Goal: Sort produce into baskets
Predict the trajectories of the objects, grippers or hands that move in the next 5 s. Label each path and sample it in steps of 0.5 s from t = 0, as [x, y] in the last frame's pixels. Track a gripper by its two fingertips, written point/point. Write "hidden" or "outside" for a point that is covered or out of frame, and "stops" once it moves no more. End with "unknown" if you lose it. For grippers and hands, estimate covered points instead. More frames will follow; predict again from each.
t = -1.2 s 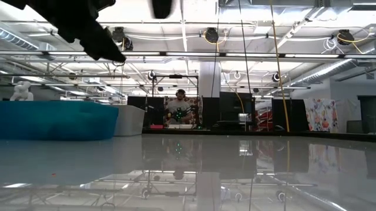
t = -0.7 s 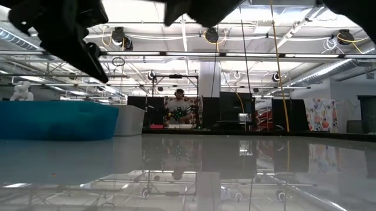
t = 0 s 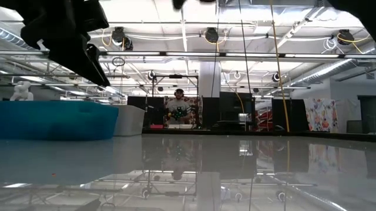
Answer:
robot's left gripper: [108, 86]/[102, 84] [119, 76]/[112, 73] [151, 35]/[145, 28] [125, 24]/[117, 15] [106, 47]/[98, 39] [102, 54]/[96, 45] [103, 59]/[100, 50] [103, 64]/[104, 56] stops
robot's right gripper: outside outside outside [226, 2]/[223, 10] [258, 65]/[256, 70] [277, 75]/[275, 79] [287, 98]/[284, 100] [289, 102]/[285, 104] stops

